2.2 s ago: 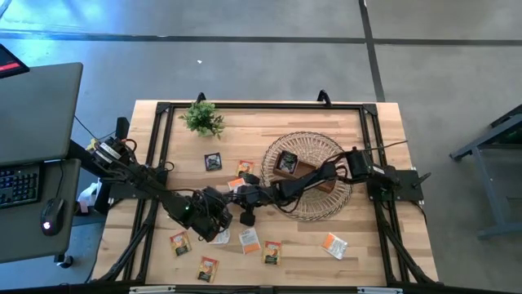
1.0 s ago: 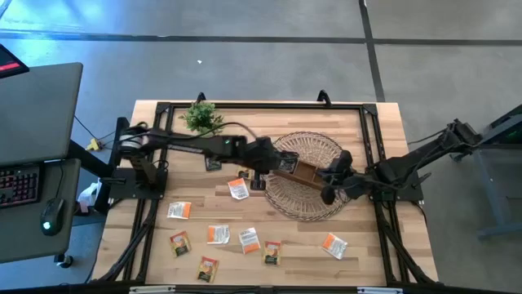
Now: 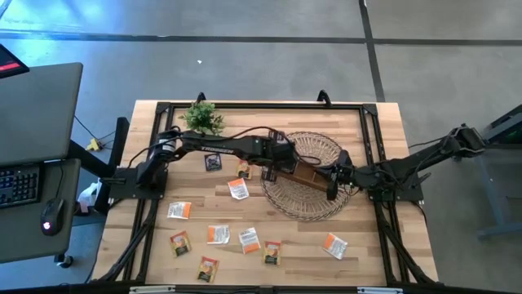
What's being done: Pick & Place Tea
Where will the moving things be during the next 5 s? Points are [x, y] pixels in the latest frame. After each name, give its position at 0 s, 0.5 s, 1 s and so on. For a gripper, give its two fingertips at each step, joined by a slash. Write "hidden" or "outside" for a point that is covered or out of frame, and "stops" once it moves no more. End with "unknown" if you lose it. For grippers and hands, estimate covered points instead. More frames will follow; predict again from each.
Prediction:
black tea packet: [213, 162] hidden hidden hidden [215, 163] [223, 169] [228, 203] stops
white and orange tea packet: [238, 189] [238, 189] [238, 189] [238, 189] [238, 189] [238, 189] [245, 203] [245, 203] [245, 203] [245, 203] hidden
robot's left gripper: [280, 150]/[279, 156] [271, 142]/[271, 149] [233, 137]/[236, 145] [208, 158]/[213, 164] [210, 158]/[215, 161] [218, 175]/[221, 181] [223, 204]/[222, 211] [213, 212]/[215, 218] [212, 212]/[217, 215] [216, 213]/[221, 214] [218, 203]/[223, 204]
robot's right gripper: [312, 169]/[312, 169] [311, 170]/[311, 170] [305, 177]/[305, 177] [282, 191]/[282, 191] [266, 202]/[266, 201] [267, 199]/[267, 199] [267, 199]/[267, 199] [252, 203]/[252, 203] [230, 198]/[230, 198] [233, 200]/[233, 200] [232, 203]/[232, 203]

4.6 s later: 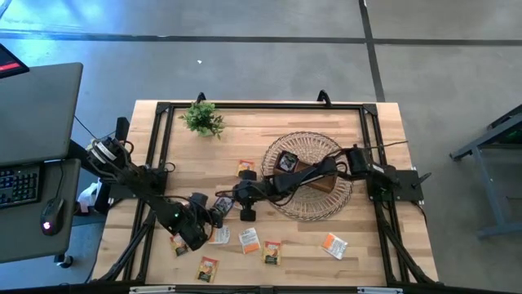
black tea packet: [224, 205] [225, 201] [227, 202] [227, 203] [228, 203] [228, 203] [229, 202] [229, 201] [230, 200] [236, 194] [247, 182]
white and orange tea packet: [245, 203] hidden hidden hidden hidden hidden hidden hidden hidden [256, 207] [256, 207]
robot's left gripper: [217, 212]/[222, 213] [219, 201]/[224, 203] [219, 200]/[223, 202] [221, 202]/[222, 203] [221, 202]/[222, 202] [222, 201]/[223, 202] [220, 196]/[225, 200] [222, 199]/[228, 204] [222, 199]/[222, 199] [223, 195]/[223, 195] [237, 188]/[237, 188]
robot's right gripper: [234, 199]/[234, 199] [233, 204]/[233, 204] [236, 211]/[236, 211] [236, 212]/[236, 212] [236, 210]/[236, 210] [236, 211]/[236, 211] [236, 211]/[236, 211] [236, 206]/[236, 206] [236, 209]/[236, 209] [248, 199]/[248, 199] [287, 185]/[287, 185]

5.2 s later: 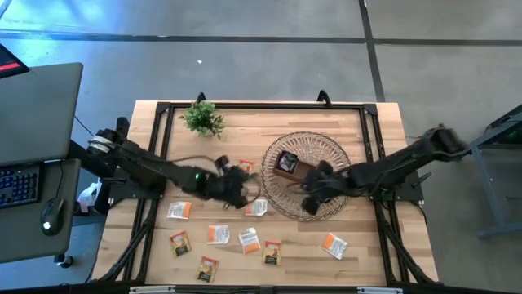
black tea packet: [252, 177] [280, 167] [289, 163] [288, 163] [287, 164] [286, 164] [285, 164] [285, 164] hidden [281, 165] [281, 165]
robot's left gripper: [248, 176]/[248, 176] [278, 163]/[278, 163] [287, 154]/[287, 154] [282, 155]/[282, 155] [286, 157]/[285, 159] [279, 153]/[280, 158] [249, 145]/[250, 147] [207, 158]/[209, 160] [201, 163]/[203, 164] [202, 164]/[203, 165] [213, 172]/[214, 174]
robot's right gripper: [299, 187]/[299, 187] [312, 169]/[312, 169] [311, 172]/[311, 171] [311, 173]/[311, 172] [311, 171]/[311, 171] [300, 174]/[300, 174] [278, 178]/[278, 178] [283, 170]/[283, 170] [276, 173]/[276, 173] [264, 179]/[264, 179] [263, 206]/[263, 203]

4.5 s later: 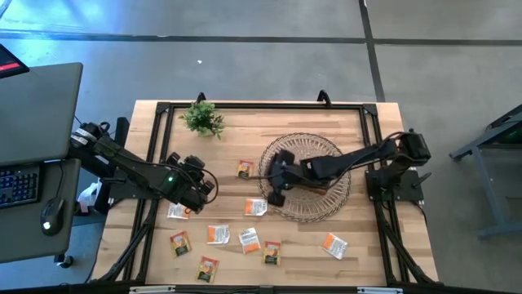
white and orange tea packet: [334, 245] [334, 245] [334, 245] [334, 245] [334, 245] [334, 245] [334, 245] [335, 244] [330, 238] [321, 231] hidden
robot's left gripper: [202, 164]/[203, 165] [213, 172]/[214, 174] [225, 181]/[226, 184] [232, 187]/[233, 189] [234, 188]/[235, 190] [236, 189]/[237, 191] [236, 191]/[236, 193] [236, 192]/[237, 194] [236, 192]/[237, 194] [236, 190]/[237, 192] [236, 185]/[237, 187]
robot's right gripper: [264, 179]/[264, 179] [263, 206]/[263, 203] [269, 223]/[269, 214] [315, 249]/[320, 243] [335, 255]/[341, 251] [341, 251]/[349, 247] [341, 251]/[348, 247] [339, 248]/[344, 245] [337, 244]/[338, 244] [307, 205]/[308, 205] [302, 153]/[302, 153]

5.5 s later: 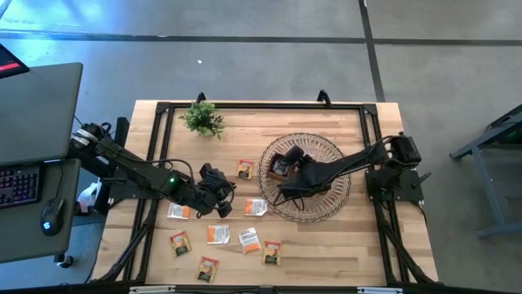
white and orange tea packet: [256, 207] [256, 207] [256, 207] [256, 207] [256, 206] [256, 205] [258, 202] [276, 175] [298, 162] [308, 158] [308, 162]
robot's left gripper: [235, 184]/[236, 186] [235, 185]/[236, 188] [235, 185]/[236, 187] [234, 187]/[235, 189] [238, 188]/[239, 190] [247, 199]/[248, 200] stops
robot's right gripper: [305, 156]/[305, 156] [304, 164]/[303, 162] [306, 171]/[303, 165] [263, 206]/[263, 199] [262, 223]/[261, 216] [263, 207]/[261, 201] [265, 198]/[264, 198] [285, 171]/[285, 171] [314, 158]/[313, 158] [312, 153]/[312, 153] [319, 160]/[319, 160]

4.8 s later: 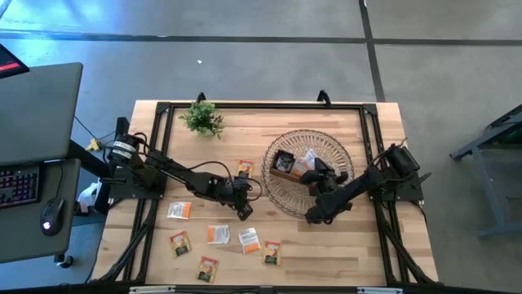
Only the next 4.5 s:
robot's left gripper: [248, 201]/[250, 203] [248, 201]/[250, 203] [249, 200]/[250, 202] [250, 201]/[251, 202] [244, 184]/[245, 186] [238, 179]/[239, 181] [234, 183]/[235, 185] [215, 195]/[216, 198] stops
robot's right gripper: [315, 158]/[315, 158] [317, 160]/[316, 160] [311, 159]/[309, 159] [314, 174]/[314, 173] [302, 174]/[302, 174] [290, 168]/[290, 168] [274, 187]/[274, 187] [257, 209]/[257, 204] [248, 233]/[248, 223] [251, 227]/[251, 218]

